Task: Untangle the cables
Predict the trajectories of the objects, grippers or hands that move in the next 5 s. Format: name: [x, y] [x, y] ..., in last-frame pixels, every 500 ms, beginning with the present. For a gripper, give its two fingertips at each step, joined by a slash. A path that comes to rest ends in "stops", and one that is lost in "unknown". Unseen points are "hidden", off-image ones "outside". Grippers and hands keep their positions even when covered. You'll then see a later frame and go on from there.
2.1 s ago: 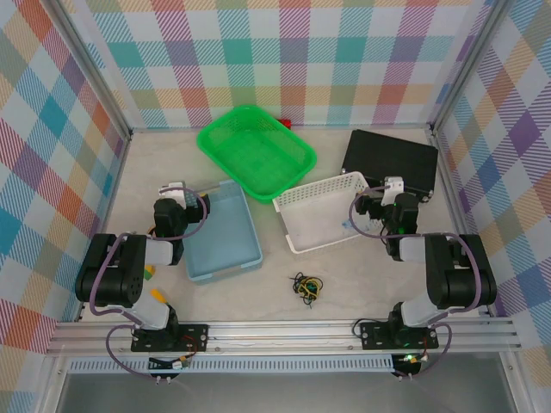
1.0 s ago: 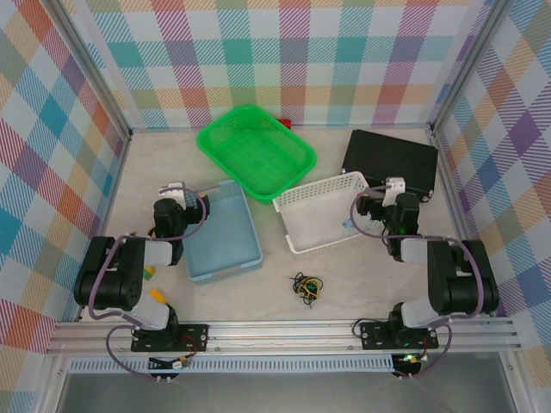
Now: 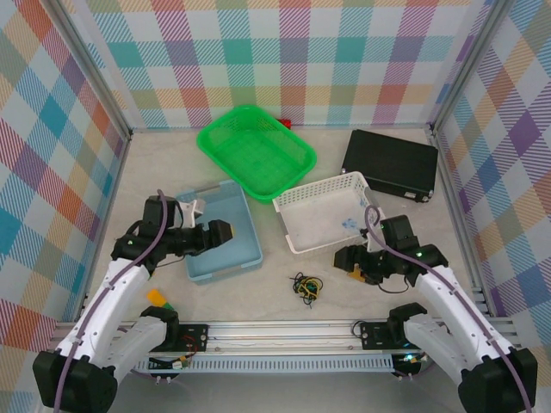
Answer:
tangled bundle of black, yellow and green cables: [307, 288] [307, 288] [307, 288] [307, 288] [307, 289] [296, 267] [271, 213] [255, 172] [255, 178] [253, 172] [258, 172]
robot's left gripper: [218, 241]/[234, 233] [232, 252]/[247, 247] [232, 252]/[247, 248] [230, 252]/[245, 248] [229, 252]/[244, 248] [228, 247]/[244, 245] [226, 216]/[245, 224] [231, 186]/[250, 209] [238, 178]/[255, 202] [249, 172]/[256, 183] [255, 175]/[256, 176]
robot's right gripper: [333, 264]/[347, 273] [319, 282]/[329, 286] [309, 283]/[316, 285] [305, 281]/[313, 283] [305, 285]/[311, 286] [303, 267]/[303, 267] [289, 187]/[290, 187] [267, 148]/[267, 148] [261, 144]/[261, 144] [259, 146]/[259, 146] [279, 142]/[294, 136]

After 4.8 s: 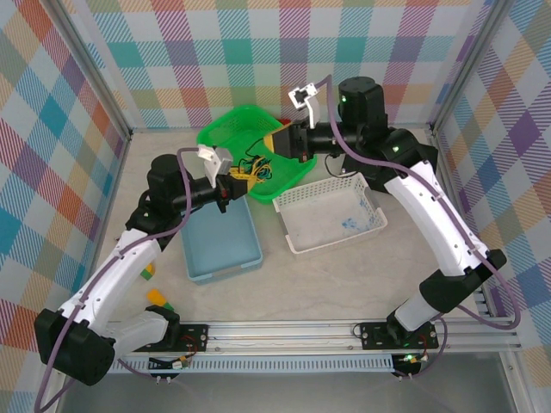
tangled bundle of black, yellow and green cables: [255, 168] [262, 179] [270, 190] [277, 201] [284, 201] [289, 199] [292, 197] [291, 198] [289, 201] [290, 203] [295, 204]
robot's left gripper: [254, 176]/[254, 176] [260, 177]/[261, 179] [269, 194]/[269, 196] [276, 206]/[276, 208] [274, 197]/[277, 213] [264, 206]/[268, 226] [269, 202]/[274, 212] [276, 196]/[279, 203] [279, 198]/[279, 199] [284, 181]/[284, 181] [289, 174]/[289, 174]
robot's right gripper: [266, 140]/[269, 138] [308, 192]/[322, 179] [305, 206]/[312, 183] [287, 209]/[289, 185] [286, 199]/[286, 198] [296, 201]/[296, 199] [297, 200]/[297, 198] [296, 201]/[296, 199] [297, 202]/[297, 200] [297, 207]/[297, 205] [299, 213]/[299, 211]

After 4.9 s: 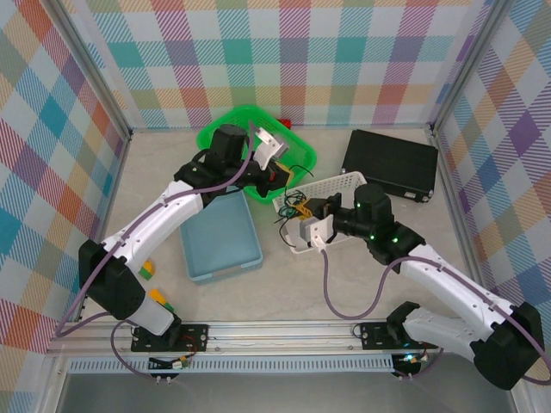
tangled bundle of black, yellow and green cables: [294, 205] [299, 200] [302, 182] [305, 163] [301, 169] [299, 174] [297, 175] [295, 171] [294, 172] [291, 177] [288, 180]
robot's left gripper: [291, 174]/[291, 174] [289, 174]/[289, 175] [284, 180]/[284, 180] [271, 177]/[276, 182] [246, 165]/[262, 184] [262, 148]/[275, 161] [279, 166]/[288, 178] [286, 172]/[289, 176] [287, 173]/[287, 173] [283, 182]/[283, 182] [281, 184]/[281, 184]
robot's right gripper: [298, 212]/[298, 210] [306, 205]/[306, 203] [311, 174]/[313, 173] [320, 162]/[321, 162] [328, 158]/[330, 157] [310, 173]/[311, 172] [303, 173]/[304, 173] [302, 170]/[302, 170] [301, 169]/[301, 168] [313, 182]/[322, 169] [292, 195]/[296, 194]

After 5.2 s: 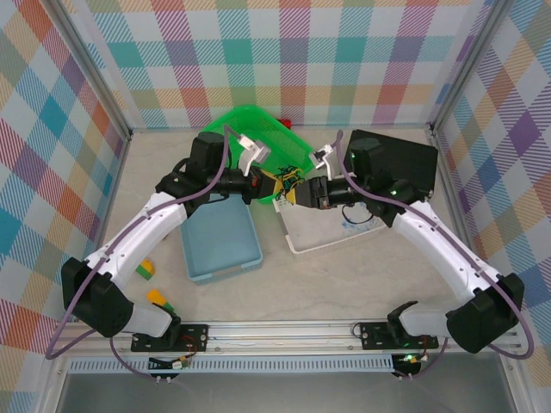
tangled bundle of black, yellow and green cables: [288, 181] [286, 187] [284, 194] [286, 194] [288, 192] [290, 192] [291, 194] [291, 194] [292, 194] [289, 191] [271, 181]
robot's left gripper: [281, 184]/[281, 184] [280, 184]/[281, 184] [276, 199]/[276, 200] [277, 197]/[277, 197] [280, 191]/[281, 191] [282, 196]/[283, 197] [283, 197]/[283, 197] [283, 198]/[283, 199] [283, 199]/[283, 199] [283, 194]/[283, 194] [261, 182]/[262, 182]
robot's right gripper: [287, 198]/[291, 199] [286, 199]/[286, 199] [314, 155]/[314, 155] [338, 196]/[338, 196] [331, 193]/[343, 192] [319, 216]/[323, 197] [306, 215]/[307, 202] [306, 206]/[308, 193] [304, 207]/[305, 204] [316, 205]/[316, 205] [345, 202]/[346, 202]

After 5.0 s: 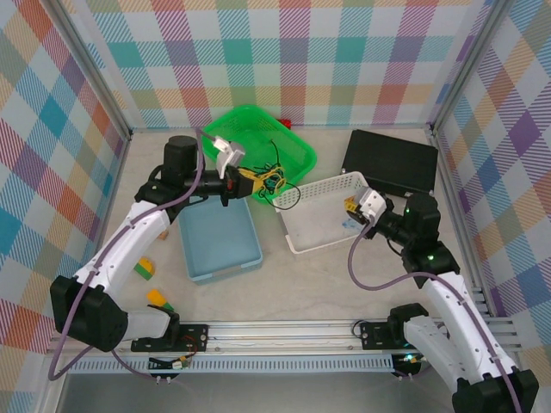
tangled bundle of black, yellow and green cables: [271, 181] [274, 185] [277, 189] [279, 191] [281, 189] [280, 191] [279, 195] [277, 199] [277, 198] [276, 197] [270, 216]
robot's left gripper: [262, 182]/[262, 182] [261, 186]/[261, 186] [266, 191]/[266, 192] [268, 193]/[268, 194] [269, 193]/[269, 193] [270, 195]/[270, 196] [270, 200]/[270, 201] [268, 202]/[268, 202] [269, 198]/[269, 198] [268, 200]/[268, 201] [260, 221]/[260, 221]
robot's right gripper: [345, 202]/[345, 202] [325, 211]/[333, 200] [306, 192]/[310, 196] [297, 203]/[297, 203] [303, 184]/[303, 184] [312, 180]/[312, 180] [332, 178]/[332, 178] [326, 184]/[336, 186] [310, 195]/[314, 198] [300, 203]/[300, 203] [291, 210]/[291, 210]

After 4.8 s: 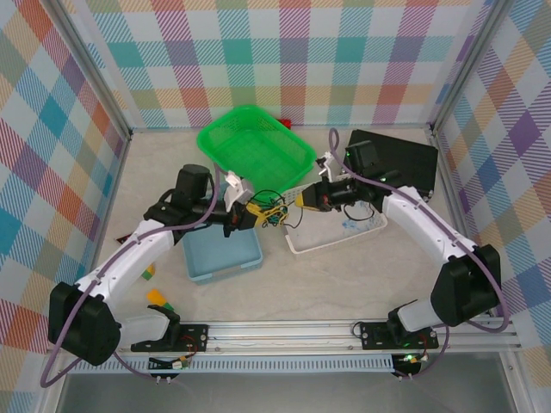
tangled bundle of black, yellow and green cables: [273, 212] [267, 222] [272, 213] [276, 209] [280, 223] [279, 229] [272, 225] [273, 221] [279, 218] [283, 215] [284, 215]
robot's left gripper: [263, 216]/[263, 217] [256, 225]/[257, 228] [250, 219]/[258, 229] [230, 220]/[244, 244] [236, 210]/[243, 225] [253, 218]/[256, 235] [253, 214]/[256, 235] [260, 212]/[263, 231] [264, 216]/[264, 217] [261, 215]/[261, 217] [254, 217]/[255, 218]
robot's right gripper: [298, 203]/[298, 203] [284, 216]/[284, 216] [283, 204]/[283, 204] [288, 199]/[288, 199] [292, 210]/[292, 209] [293, 222]/[293, 222] [284, 215]/[284, 215] [280, 211]/[280, 211] [282, 212]/[282, 212] [309, 191]/[309, 191] [323, 188]/[323, 188]

